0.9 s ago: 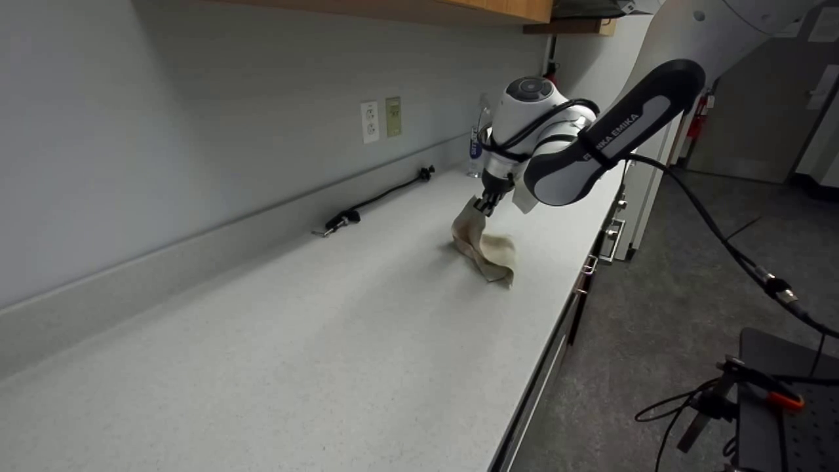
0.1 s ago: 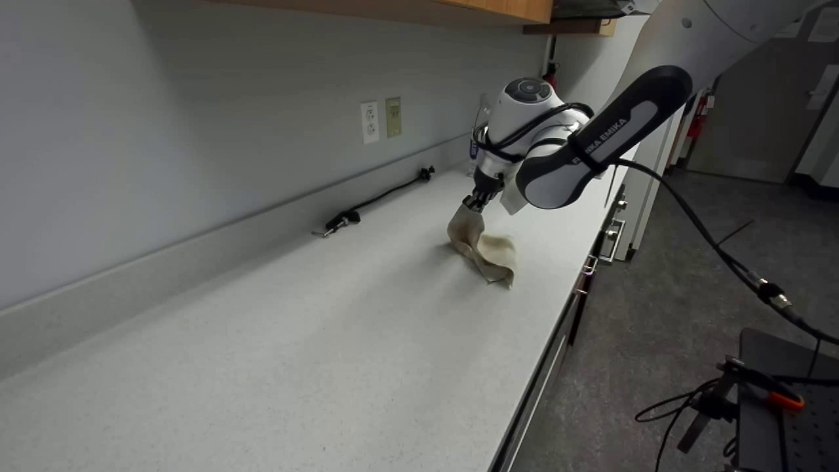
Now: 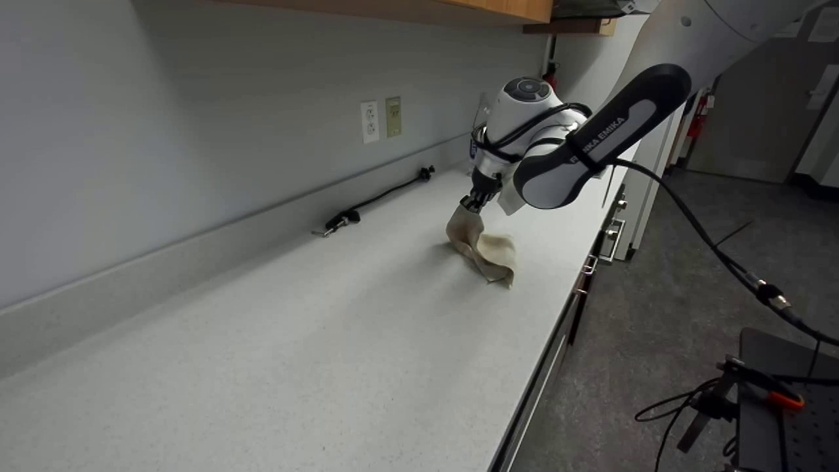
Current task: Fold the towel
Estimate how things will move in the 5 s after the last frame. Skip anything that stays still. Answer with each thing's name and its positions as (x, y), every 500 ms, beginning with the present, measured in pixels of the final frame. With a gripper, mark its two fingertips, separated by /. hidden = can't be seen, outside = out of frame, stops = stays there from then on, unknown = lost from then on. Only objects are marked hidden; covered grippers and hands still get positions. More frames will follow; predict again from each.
gripper: (473, 213)/(473, 213) (450, 216)/(450, 216) (453, 211)/(453, 211) (469, 210)/(469, 210) (493, 184)/(493, 184) (515, 156)/(503, 161) (521, 161)/(494, 167) (511, 175)/(486, 180) (513, 173)/(490, 181) stops

